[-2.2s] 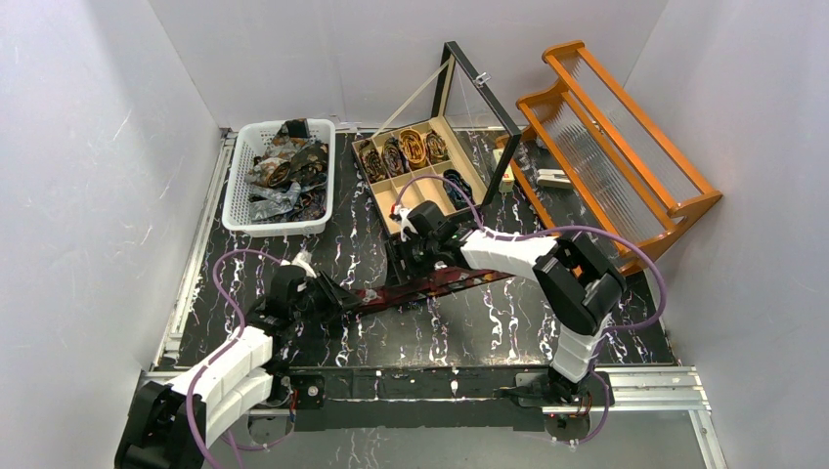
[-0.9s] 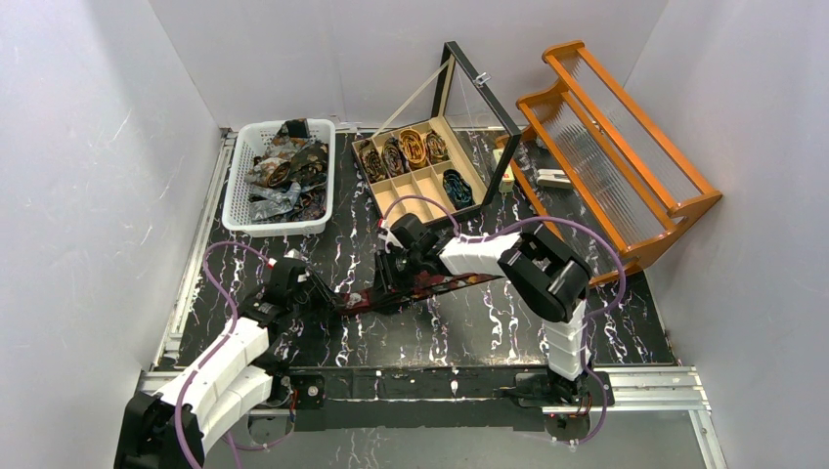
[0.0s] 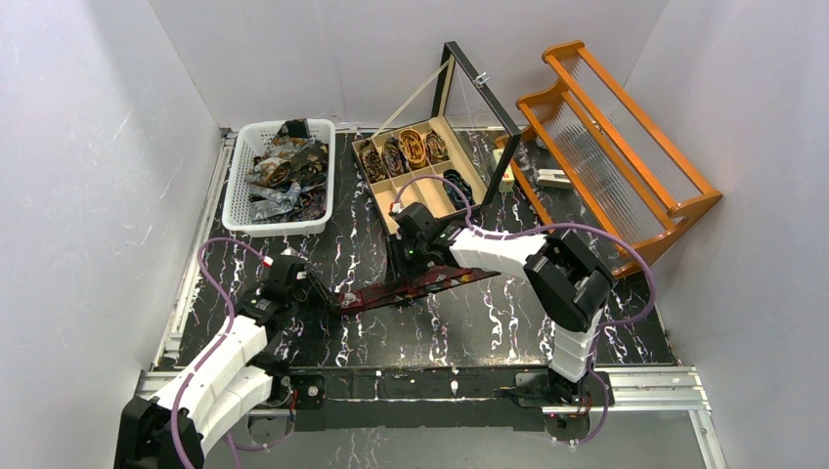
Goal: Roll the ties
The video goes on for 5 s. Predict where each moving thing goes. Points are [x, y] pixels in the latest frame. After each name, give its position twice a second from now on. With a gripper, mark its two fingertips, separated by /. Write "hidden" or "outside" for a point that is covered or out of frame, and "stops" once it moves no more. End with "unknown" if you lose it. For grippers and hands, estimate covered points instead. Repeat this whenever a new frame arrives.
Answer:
robot's left gripper: [336, 306]/[340, 303] [336, 307]/[340, 304] [335, 306]/[339, 302] [339, 305]/[343, 302] [339, 306]/[343, 303] [337, 303]/[343, 301] [333, 301]/[339, 299] [346, 299]/[352, 298] [354, 295]/[359, 295] [349, 290]/[354, 290] [355, 292]/[363, 292]
robot's right gripper: [386, 282]/[396, 280] [395, 294]/[404, 293] [390, 297]/[404, 295] [366, 293]/[375, 292] [357, 303]/[365, 304] [359, 302]/[373, 302] [377, 281]/[395, 281] [412, 269]/[432, 274] [418, 267]/[438, 272] [417, 280]/[431, 285] [422, 277]/[439, 283]

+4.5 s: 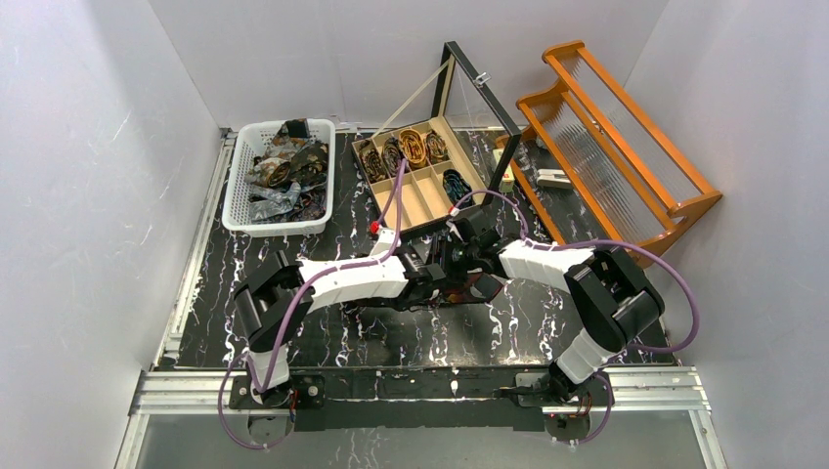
robot's left gripper: [349, 290]/[354, 290] [355, 292]/[365, 292] [381, 294]/[409, 294] [348, 276]/[382, 264] [309, 300]/[337, 276] [308, 305]/[335, 280] [309, 307]/[335, 282] [311, 316]/[337, 290] [319, 319]/[344, 294] stops
robot's right gripper: [417, 281]/[432, 286] [422, 276]/[440, 282] [426, 274]/[444, 280] [407, 268]/[428, 264] [370, 301]/[379, 267] [361, 303]/[367, 268] [362, 309]/[366, 278] [365, 318]/[365, 299] [375, 334]/[371, 300] [384, 310]/[402, 280] [389, 306]/[408, 305]

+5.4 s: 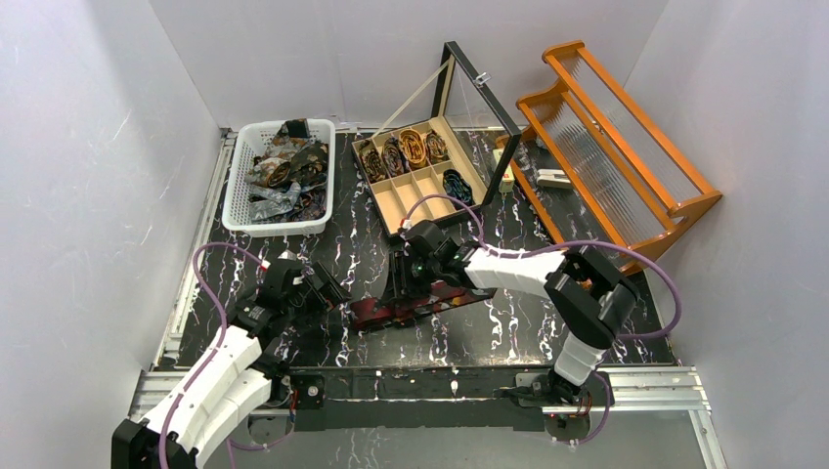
robot's left gripper: [329, 319]/[352, 295] [334, 320]/[356, 299] [345, 322]/[363, 306] [354, 318]/[367, 307] [358, 317]/[368, 308] [365, 316]/[374, 310] [368, 314]/[374, 311] [365, 307]/[370, 304] [351, 306]/[357, 304] stops
robot's right gripper: [382, 300]/[397, 301] [388, 306]/[397, 306] [390, 307]/[396, 307] [390, 307]/[395, 307] [390, 307]/[394, 308] [390, 307]/[394, 308] [387, 307]/[396, 308] [391, 294]/[404, 292] [399, 297]/[413, 296] [405, 293]/[419, 292] [412, 290]/[427, 291]

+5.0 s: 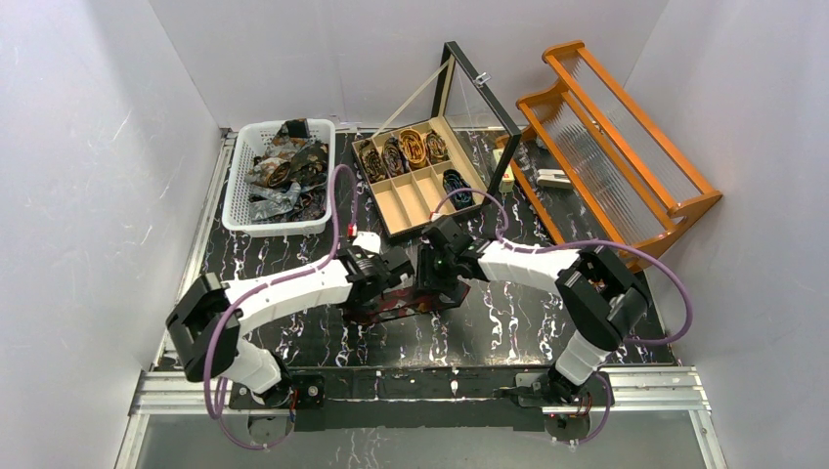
robot's left gripper: [350, 303]/[358, 303] [361, 302]/[370, 304] [381, 298]/[402, 301] [395, 295]/[423, 295] [363, 289]/[398, 282] [332, 307]/[364, 290] [341, 310]/[371, 292] [340, 310]/[370, 292] [330, 311]/[359, 291] stops
robot's right gripper: [414, 289]/[430, 290] [431, 273]/[448, 277] [435, 272]/[452, 277] [430, 275]/[448, 280] [409, 288]/[427, 293] [396, 304]/[409, 307] [399, 303]/[409, 304] [397, 294]/[415, 292] [397, 313]/[400, 277] [386, 321]/[380, 285] [384, 322]/[381, 297]

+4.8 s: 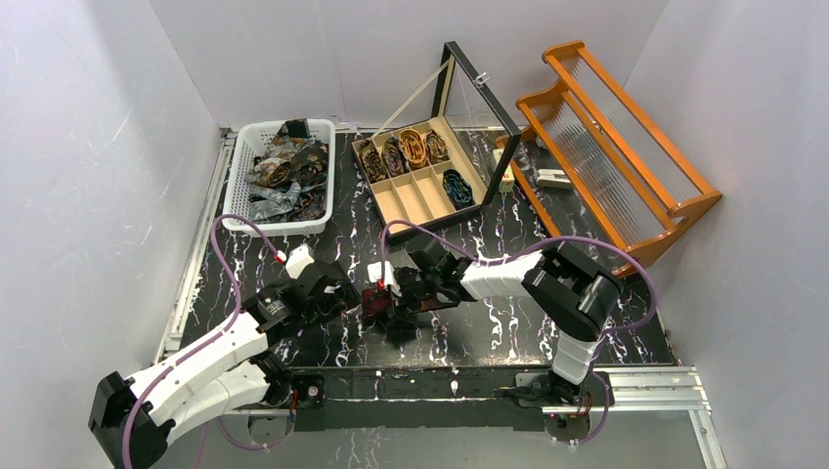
robot's left gripper: [329, 314]/[360, 295] [329, 315]/[359, 295] [334, 313]/[364, 295] [343, 315]/[373, 298] [347, 311]/[375, 295] [357, 316]/[380, 302] [367, 313]/[387, 301] [375, 313]/[388, 304] [374, 309]/[382, 303] [370, 310]/[377, 304] [365, 301]/[373, 296]
robot's right gripper: [386, 325]/[381, 295] [383, 325]/[379, 292] [388, 288]/[412, 267] [396, 300]/[413, 299] [395, 299]/[410, 299] [402, 299]/[413, 301] [402, 300]/[411, 301] [401, 300]/[410, 302] [398, 301]/[410, 302] [409, 290]/[424, 289] [414, 296]/[424, 296]

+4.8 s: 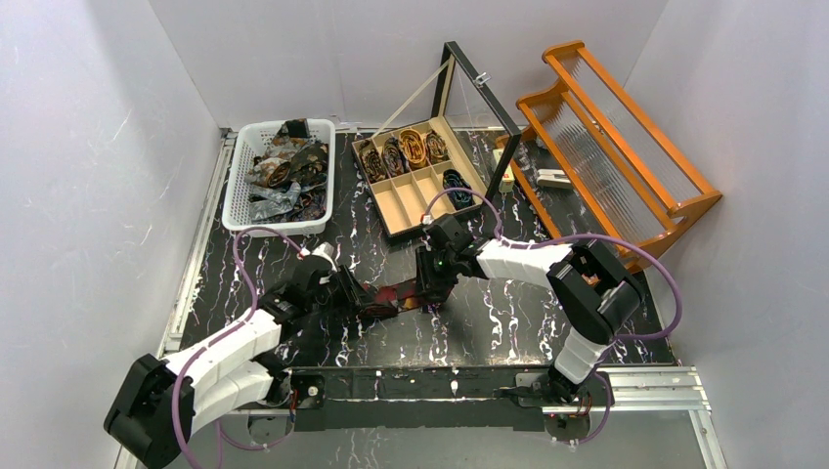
dark red patterned tie: [405, 297] [402, 296] [394, 295] [387, 294] [388, 294] [390, 294] [391, 294] [391, 293] [389, 293] [383, 290] [379, 289]
robot's left gripper: [367, 304]/[375, 299] [361, 303]/[369, 299] [352, 297]/[362, 296] [354, 293]/[363, 293] [366, 291]/[382, 294] [385, 292]/[414, 297] [379, 272]/[415, 266] [335, 293]/[367, 277] [344, 303]/[372, 285] [345, 306]/[372, 288] [322, 308]/[350, 286]
robot's right gripper: [416, 293]/[426, 292] [411, 299]/[423, 299] [415, 286]/[432, 286] [438, 277]/[458, 281] [442, 275]/[463, 282] [441, 277]/[462, 284] [426, 271]/[445, 278] [400, 289]/[418, 293] [393, 288]/[403, 289] [392, 287]/[409, 288] [393, 288]/[403, 256]

